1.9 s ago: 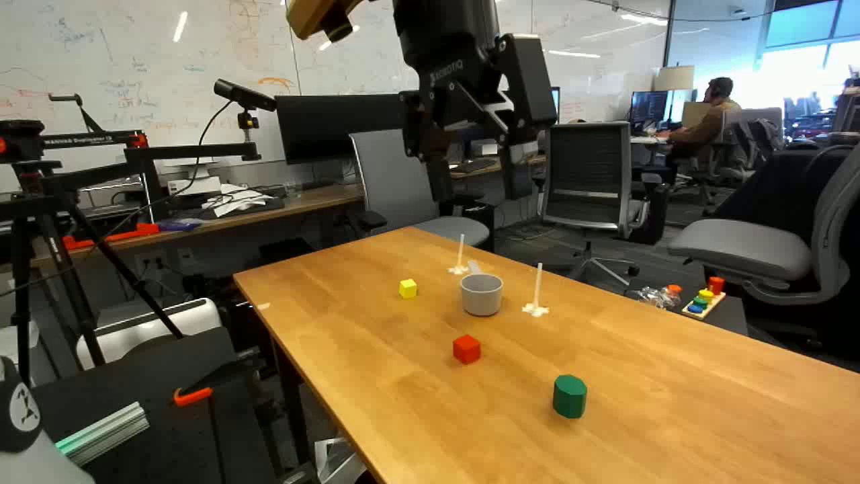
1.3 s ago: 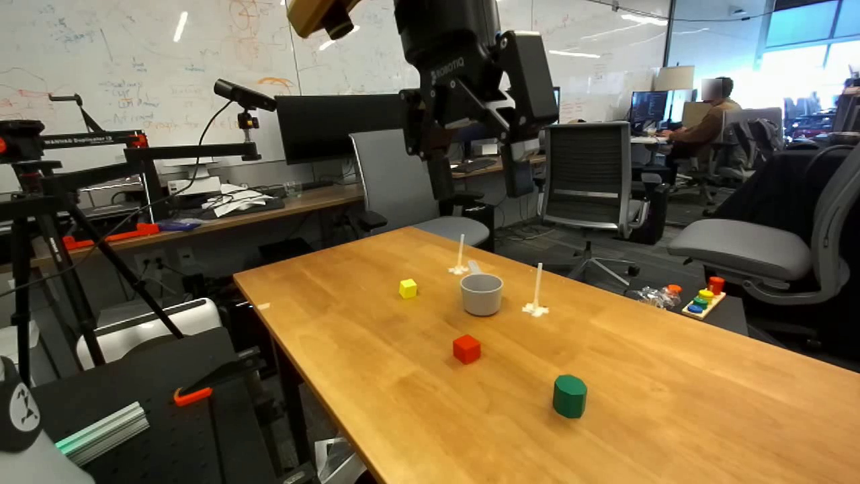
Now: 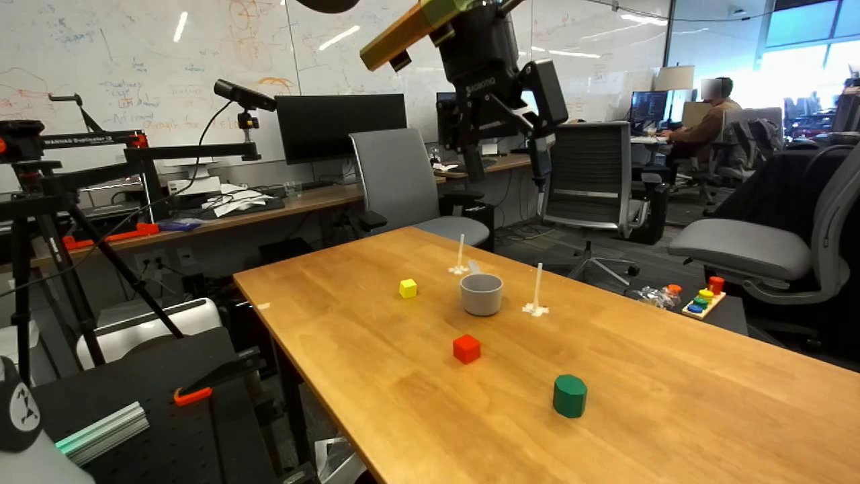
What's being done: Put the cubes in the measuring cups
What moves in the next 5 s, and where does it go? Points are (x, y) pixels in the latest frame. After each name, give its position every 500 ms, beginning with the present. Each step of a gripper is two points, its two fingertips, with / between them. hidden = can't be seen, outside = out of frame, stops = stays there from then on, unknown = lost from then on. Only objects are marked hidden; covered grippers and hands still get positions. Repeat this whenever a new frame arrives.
gripper: (542, 176)/(481, 184) (505, 246)/(456, 243) (491, 281)/(447, 276) (482, 291)/(439, 285) (482, 302)/(442, 297) (497, 318)/(458, 314) (485, 335)/(448, 330) (482, 343)/(452, 337) (483, 343)/(451, 335) (488, 352)/(454, 342) (488, 351)/(469, 345)

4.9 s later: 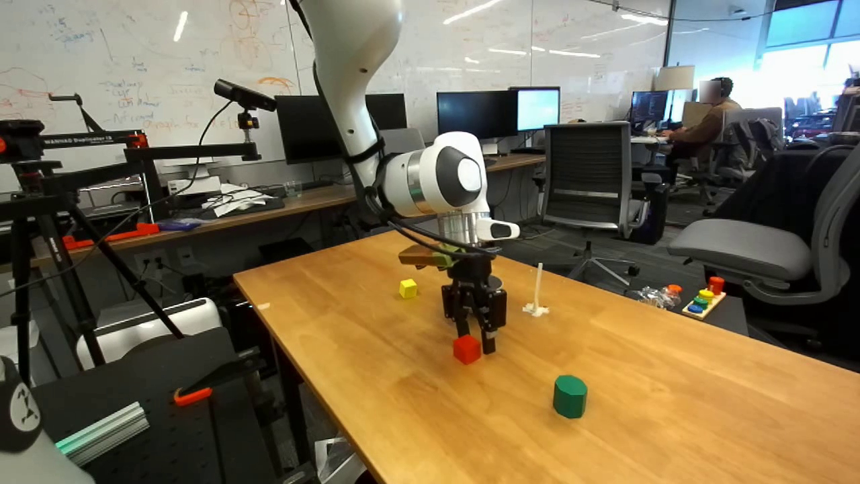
red cube: (466, 350) (464, 349) (462, 348) (462, 348) (463, 349) (481, 326) (491, 277) (494, 219) (481, 241) (485, 260) (486, 270)
gripper: (489, 352)/(466, 345) (485, 351)/(471, 346) (492, 351)/(461, 341) (485, 353)/(453, 342) (475, 354)/(457, 348) (485, 344)/(471, 339) (521, 255)/(507, 252) (507, 216)/(494, 214) (488, 240)/(476, 238) (493, 268)/(481, 265) (497, 271)/(485, 269)

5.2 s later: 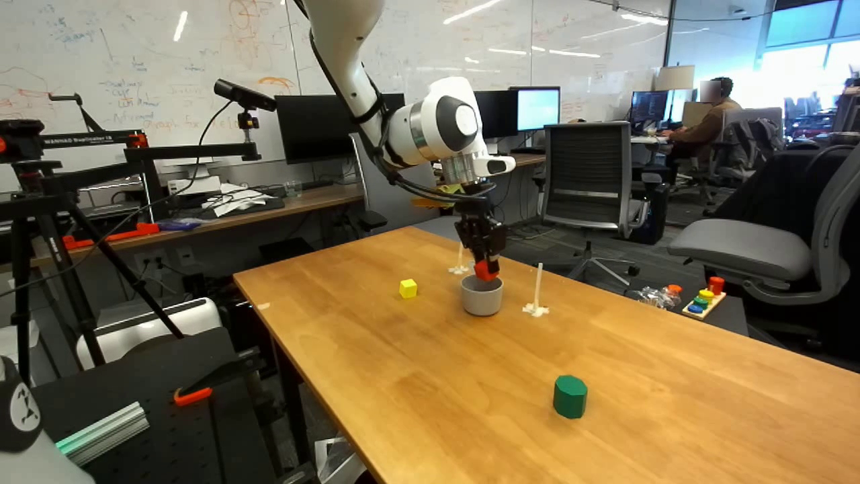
red cube: (485, 270) (481, 297) stops
gripper: (494, 272)/(483, 269) (498, 271)/(473, 265) (539, 266)/(510, 262) (576, 291)/(535, 289) (563, 325)/(518, 316) (583, 340)/(529, 313) (574, 349)/(524, 322) (602, 357)/(551, 330) (600, 391)/(550, 359) (609, 393)/(558, 361) (596, 397)/(550, 367)

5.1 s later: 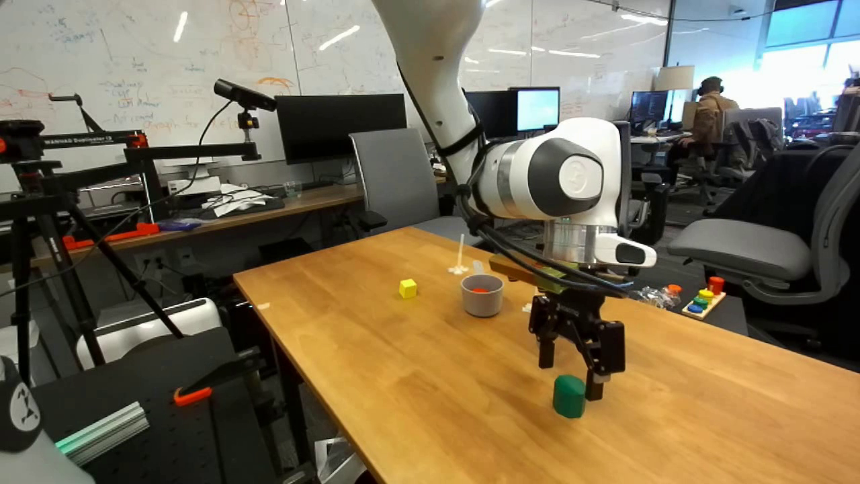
green cylindrical block: (570, 397) (563, 397) (555, 397) stops
gripper: (593, 400)/(547, 371) (584, 405)/(557, 387) (574, 396)/(571, 394) (587, 398)/(561, 382) (591, 400)/(546, 372) (571, 400)/(528, 372) (554, 401)/(532, 386) (567, 401)/(523, 371) (573, 404)/(528, 375) (573, 411)/(537, 388) (568, 408)/(549, 395)

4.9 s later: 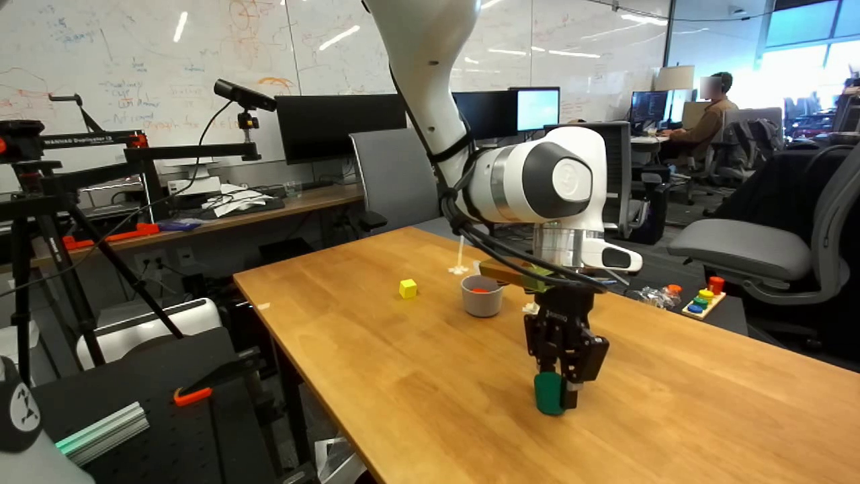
green cylindrical block: (551, 394) (556, 386) (553, 307) (528, 240) (494, 220) (490, 235) (478, 248) (475, 251) (481, 267) (488, 289) (488, 289)
gripper: (567, 408)/(548, 396) (573, 401)/(553, 389) (576, 318)/(557, 311) (541, 226)/(524, 225) (503, 213)/(489, 214) (506, 241)/(492, 241) (493, 253)/(480, 252) (487, 257)/(475, 255) (497, 260)/(477, 257) (503, 263)/(476, 259) (462, 279)/(436, 274)

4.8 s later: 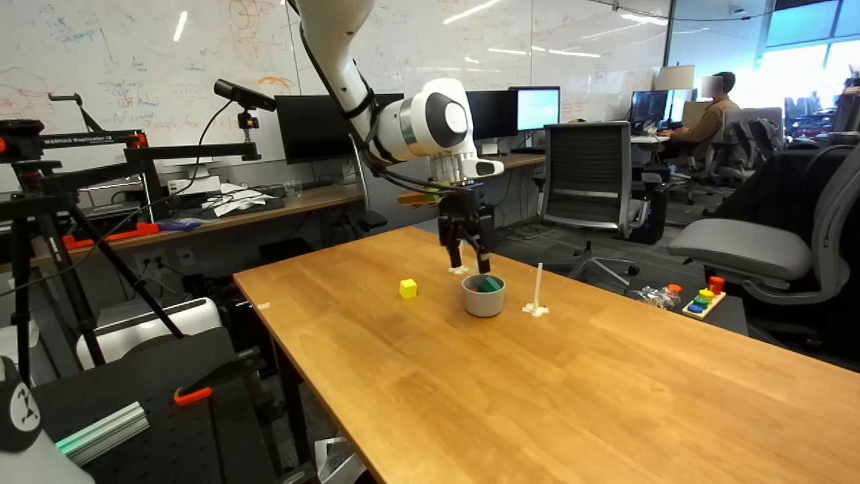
yellow cube: (408, 288) (408, 288) (408, 288) (408, 288) (408, 288) (408, 288) (407, 288) (406, 289) (405, 289) (406, 289) (432, 268)
gripper: (484, 273)/(458, 268) (433, 281)/(407, 278) (413, 282)/(383, 281) (406, 278)/(368, 279) (408, 278)/(369, 281) (411, 281)/(370, 285) (421, 278)/(382, 283) (422, 287)/(384, 291) (414, 291)/(390, 295) (411, 292)/(398, 294) (434, 274)/(421, 276)

